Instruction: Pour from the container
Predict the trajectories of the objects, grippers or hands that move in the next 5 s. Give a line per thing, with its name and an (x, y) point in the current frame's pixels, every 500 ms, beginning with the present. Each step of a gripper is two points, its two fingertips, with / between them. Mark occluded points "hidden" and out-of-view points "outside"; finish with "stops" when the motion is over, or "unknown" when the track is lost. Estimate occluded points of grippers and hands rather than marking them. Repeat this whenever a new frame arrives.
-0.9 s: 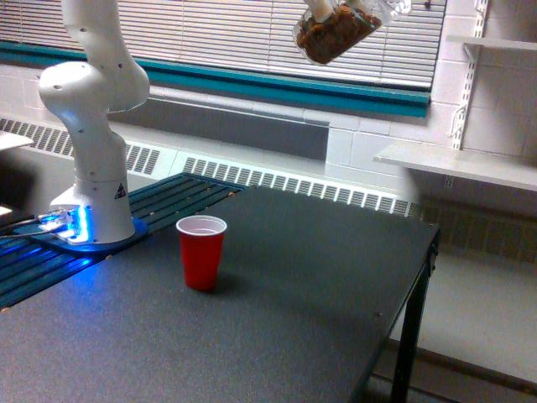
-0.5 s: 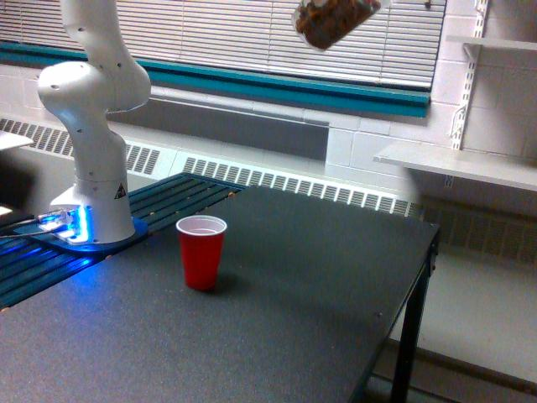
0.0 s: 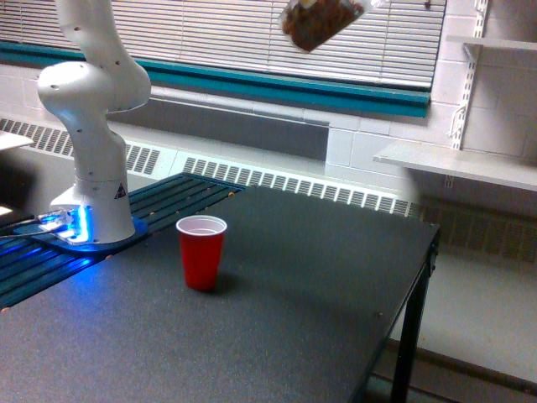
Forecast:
clear plastic cup of brown nuts: (329, 8) (285, 24) (232, 42) (209, 97) (192, 146) (188, 144) (193, 142) (191, 143) (187, 144) (184, 153) (184, 160)
gripper: (326, 16)/(329, 17) (283, 35)/(286, 36) (225, 50)/(229, 51) (204, 108)/(207, 109) (186, 161)/(189, 160) (182, 152)/(185, 152) (189, 150)/(192, 150) (186, 153)/(189, 152) (183, 152)/(187, 151) (179, 162)/(182, 161) (180, 169)/(183, 168)

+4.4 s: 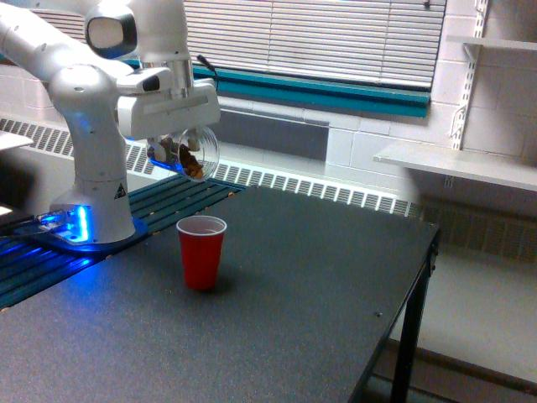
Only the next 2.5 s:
clear plastic cup of brown nuts: (184, 151) (184, 158) (185, 166) (185, 172) (183, 175) (181, 177)
gripper: (179, 159)/(183, 158) (180, 168)/(183, 167) (183, 172)/(186, 171) (180, 177)/(183, 176) (176, 181)/(180, 179) (176, 181)/(180, 180)

